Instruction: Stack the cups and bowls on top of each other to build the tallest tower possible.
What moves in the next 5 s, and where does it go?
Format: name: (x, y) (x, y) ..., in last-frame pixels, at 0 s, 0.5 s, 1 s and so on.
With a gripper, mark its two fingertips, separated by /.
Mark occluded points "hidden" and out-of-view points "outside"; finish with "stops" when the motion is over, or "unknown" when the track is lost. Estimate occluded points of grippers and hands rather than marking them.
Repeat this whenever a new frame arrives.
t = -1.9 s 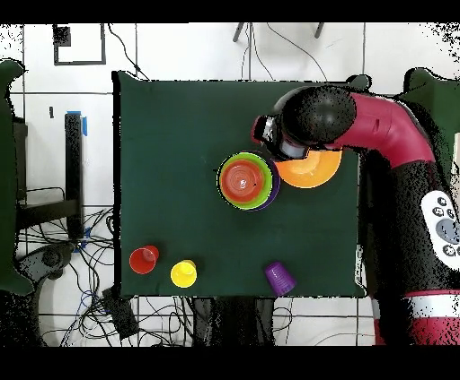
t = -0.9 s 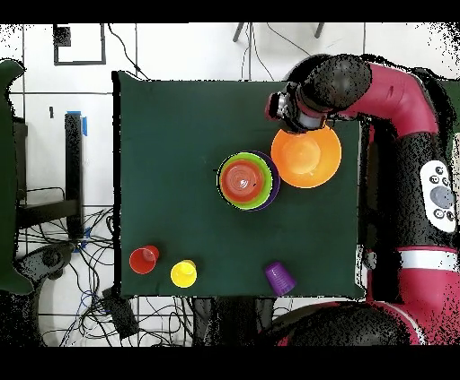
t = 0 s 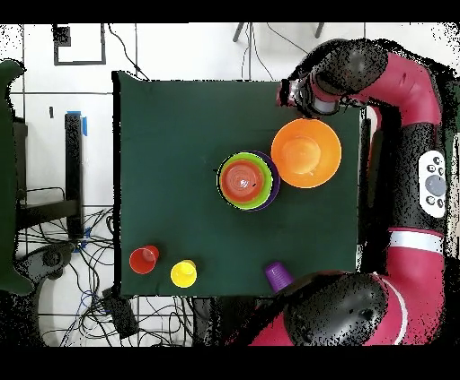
gripper: (284, 103)/(298, 107) (277, 96)/(292, 99) (271, 94)/(285, 97) (279, 99)/(293, 103) (293, 104)/(308, 107) (297, 109)/(312, 112) (296, 110)/(311, 113) (294, 108)/(308, 112) (284, 115)/(299, 118) (279, 118)/(294, 121) (274, 125)/(287, 129)

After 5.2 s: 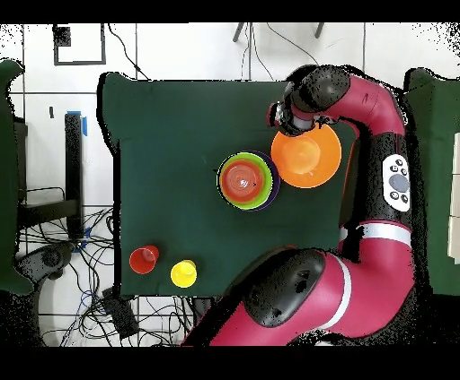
gripper: (273, 126)/(287, 129) (274, 123)/(287, 127) (275, 121)/(288, 125) (279, 123)/(293, 126) (281, 124)/(294, 128) (280, 123)/(293, 127) (278, 122)/(291, 126) (275, 124)/(288, 128) (274, 125)/(287, 129) (277, 127)/(289, 131) (281, 133)/(294, 137)

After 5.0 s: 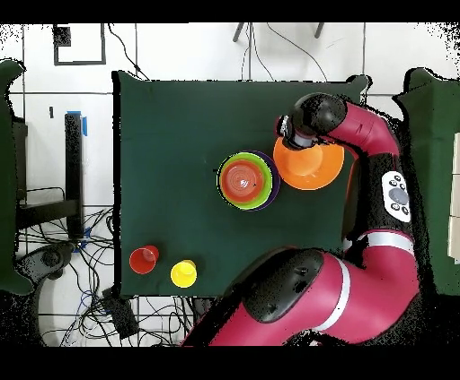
large orange bowl: (308, 156) (309, 156) (309, 156) (309, 156) (313, 157) (316, 157) (319, 157) (321, 157) (324, 151) (325, 145) (325, 152)
gripper: (281, 133)/(294, 137) (280, 136)/(292, 140) (278, 138)/(290, 142) (275, 142)/(288, 146) (282, 142)/(287, 144) (287, 140)/(290, 141) (291, 139)/(293, 140) (295, 138)/(296, 138) (298, 137)/(298, 137) (294, 143)/(294, 143) (295, 148)/(295, 148)

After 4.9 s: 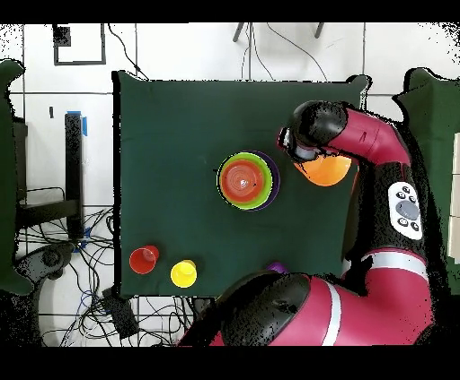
large orange bowl: (324, 150) (327, 159) (333, 156) (336, 155) (336, 154) (335, 151) (327, 146) (316, 148) (306, 151) (293, 166) (282, 179)
gripper: (294, 147)/(294, 147) (299, 148)/(299, 148) (304, 146)/(304, 146) (306, 144)/(306, 144) (306, 140)/(306, 140) (305, 136)/(305, 136) (295, 134)/(295, 134) (281, 135)/(281, 135) (271, 138)/(271, 138) (256, 154)/(256, 154) (247, 169)/(247, 169)

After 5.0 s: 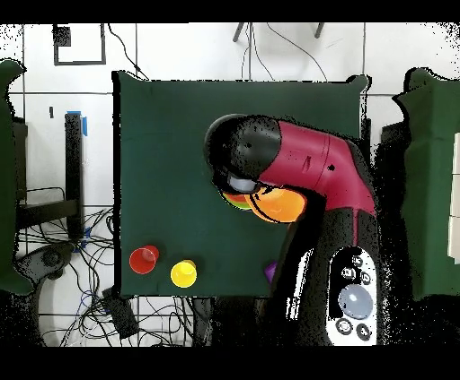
large orange bowl: (282, 179) (275, 182) (269, 183) (264, 185) (261, 188) (258, 190) (257, 191) (255, 191) (251, 190) (248, 190) (248, 182)
gripper: (247, 169)/(247, 169) (243, 172)/(243, 172) (239, 170)/(239, 170) (235, 169)/(235, 169) (230, 171)/(230, 171) (228, 175)/(228, 175) (227, 175)/(227, 175) (224, 175)/(224, 175) (220, 175)/(220, 175) (217, 177)/(217, 177) (218, 168)/(218, 168)

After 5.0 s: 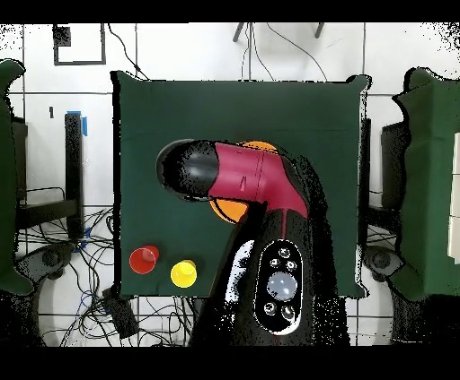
gripper: (218, 168)/(218, 168) (219, 160)/(219, 160) (219, 160)/(219, 160) (219, 163)/(219, 163) (220, 163)/(220, 163) (219, 162)/(219, 162) (218, 162)/(218, 162) (216, 163)/(216, 163) (216, 165)/(224, 168) (215, 165)/(229, 171) (215, 165)/(229, 171)

